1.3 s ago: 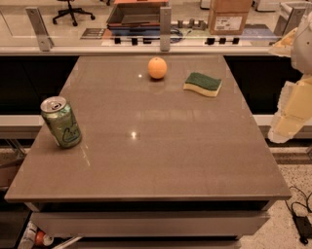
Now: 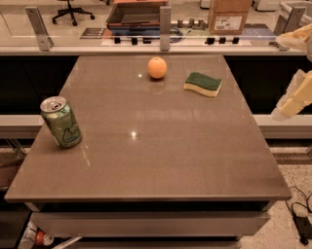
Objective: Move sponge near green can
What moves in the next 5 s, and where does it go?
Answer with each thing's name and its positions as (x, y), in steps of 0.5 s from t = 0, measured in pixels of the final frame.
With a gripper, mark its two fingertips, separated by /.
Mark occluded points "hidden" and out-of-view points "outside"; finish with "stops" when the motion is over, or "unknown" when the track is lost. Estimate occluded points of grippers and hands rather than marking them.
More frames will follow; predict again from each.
robot gripper with yellow fingers: (274, 117)/(277, 40) (264, 107)/(275, 44) (250, 98)/(269, 47) (243, 98)/(265, 53) (236, 99)/(260, 59) (229, 99)/(254, 65) (220, 101)/(243, 71) (209, 100)/(231, 71) (200, 98)/(222, 69) (197, 97)/(217, 72) (196, 94)/(212, 74)

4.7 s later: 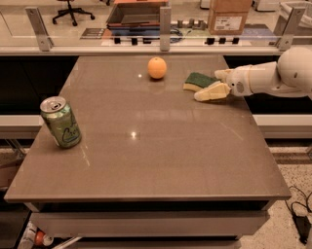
green and yellow sponge: (203, 85) (202, 84) (202, 83) (202, 83) (201, 80) (194, 79) (178, 81) (165, 92) (156, 102) (144, 113) (132, 122)
robot gripper with yellow fingers: (195, 97)/(215, 73) (197, 92)/(211, 74) (197, 90)/(209, 75) (198, 90)/(207, 74) (198, 88)/(204, 71) (191, 88)/(197, 69) (175, 90)/(185, 71) (163, 102)/(172, 80) (155, 112)/(163, 89) (141, 124)/(151, 99) (128, 134)/(139, 109)

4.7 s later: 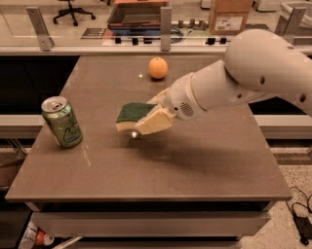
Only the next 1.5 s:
green and yellow sponge: (139, 117) (128, 125) (122, 128) (120, 129)
robot gripper with yellow fingers: (136, 128)/(147, 103) (124, 136)/(136, 112) (118, 140)/(130, 116) (116, 141)/(128, 116)

